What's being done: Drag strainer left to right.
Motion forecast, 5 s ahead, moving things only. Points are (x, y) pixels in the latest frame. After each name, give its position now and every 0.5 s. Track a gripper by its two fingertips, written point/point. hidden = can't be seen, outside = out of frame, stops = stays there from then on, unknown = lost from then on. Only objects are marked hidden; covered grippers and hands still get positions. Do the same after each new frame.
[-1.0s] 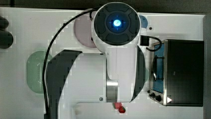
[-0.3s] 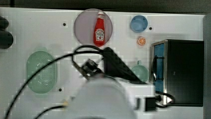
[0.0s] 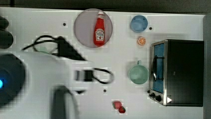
green oval strainer: (42, 72) (42, 72) (42, 72) (44, 72) (46, 71) (48, 71) (55, 70) (65, 69) (80, 69) (92, 73) (99, 72)
gripper: (79, 81)/(63, 64) (42, 86)/(34, 69) (35, 85)/(31, 69) (50, 83)/(49, 70) (58, 80)/(59, 67) (58, 78)/(59, 65) (61, 77)/(63, 64) (75, 77)/(77, 65) (87, 78)/(90, 66) (99, 80)/(100, 67) (110, 77)/(111, 64)

